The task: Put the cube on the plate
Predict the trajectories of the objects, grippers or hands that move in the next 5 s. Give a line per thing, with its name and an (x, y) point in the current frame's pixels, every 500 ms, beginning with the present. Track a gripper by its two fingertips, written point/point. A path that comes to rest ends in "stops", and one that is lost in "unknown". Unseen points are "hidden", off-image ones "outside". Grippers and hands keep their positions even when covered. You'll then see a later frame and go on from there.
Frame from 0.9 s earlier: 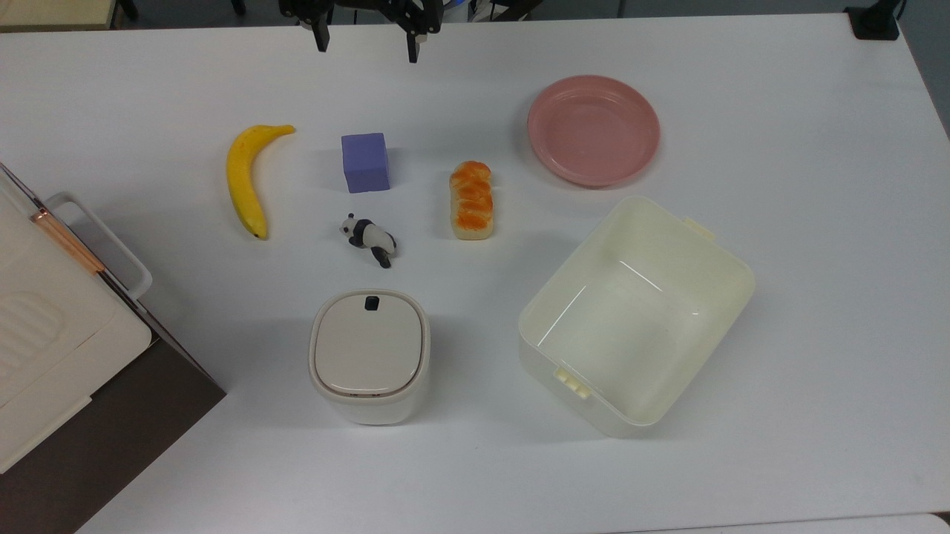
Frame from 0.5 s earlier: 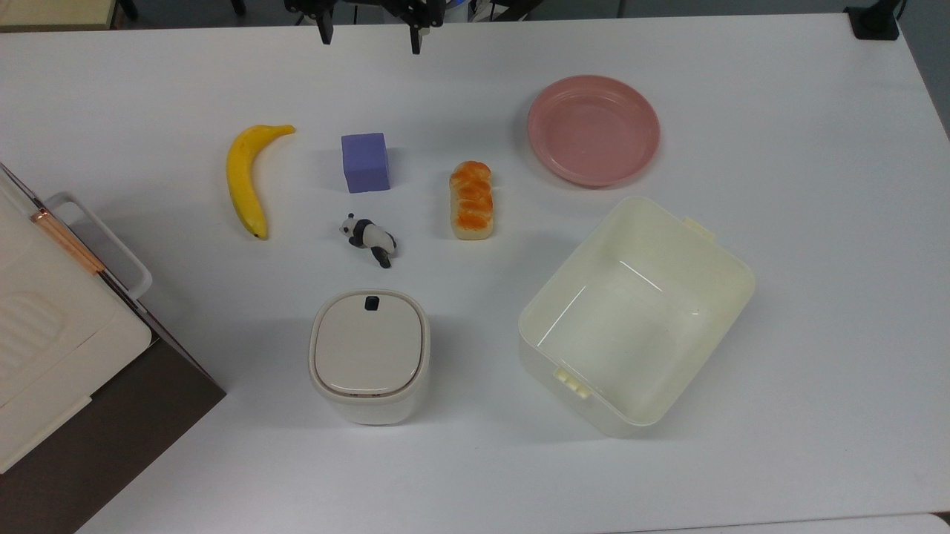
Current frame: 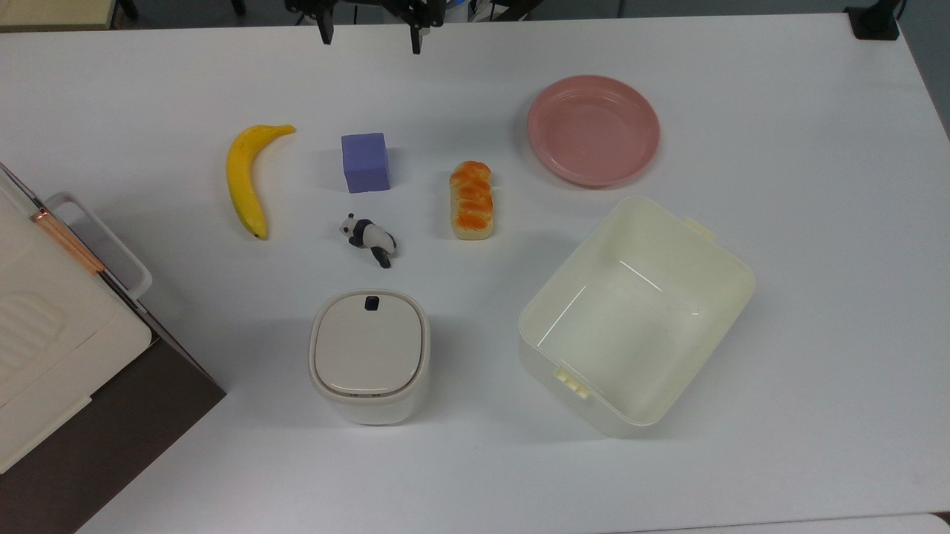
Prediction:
purple cube: (365, 163) (365, 163) (365, 163) (365, 163) (360, 166) (428, 147) (541, 118) (598, 110) stops
gripper: (333, 39)/(413, 48) (315, 54)/(392, 53) (330, 106)/(395, 105) (331, 143)/(392, 142) (340, 150)/(375, 149) (389, 135)/(424, 129) (532, 105)/(563, 93) (580, 105)/(618, 88) (545, 116)/(602, 100) (398, 113)/(473, 117) (311, 48)/(393, 63)

